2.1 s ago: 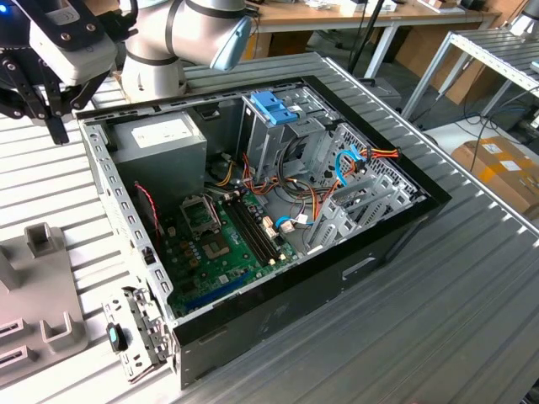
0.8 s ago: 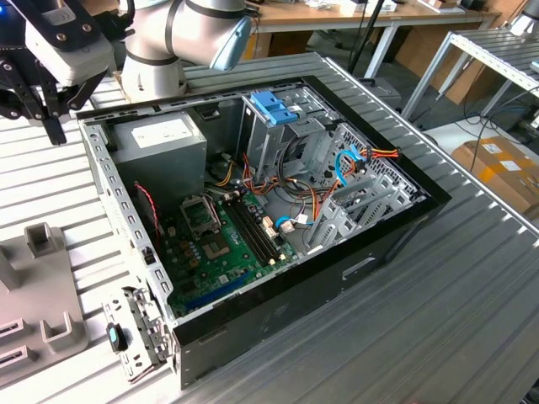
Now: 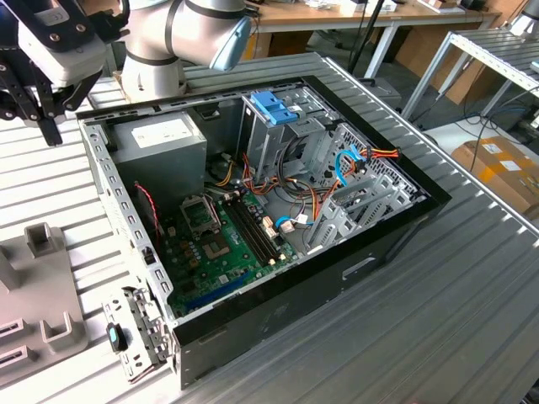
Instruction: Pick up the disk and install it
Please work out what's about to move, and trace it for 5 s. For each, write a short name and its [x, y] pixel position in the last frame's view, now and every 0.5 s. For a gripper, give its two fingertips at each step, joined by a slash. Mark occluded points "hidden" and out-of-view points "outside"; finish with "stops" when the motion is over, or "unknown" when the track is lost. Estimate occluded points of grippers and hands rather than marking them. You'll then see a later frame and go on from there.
gripper: [57, 145]/[56, 145] [56, 145]/[55, 145] [55, 145]/[54, 145] [52, 146]/[52, 146] [49, 146]/[49, 147] [46, 147]/[46, 147] [46, 147]/[45, 147] [45, 147]/[44, 148] [41, 148]/[40, 148] stops

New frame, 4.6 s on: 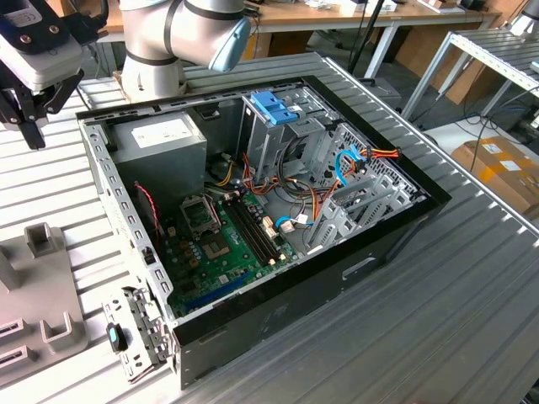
gripper: [40, 148]/[39, 149] [39, 149]/[38, 149] [38, 149]/[37, 149] [37, 149]/[36, 149] [32, 150]/[31, 150] [21, 152]/[21, 152] [11, 152]/[11, 152] [1, 152]/outside outside outside outside

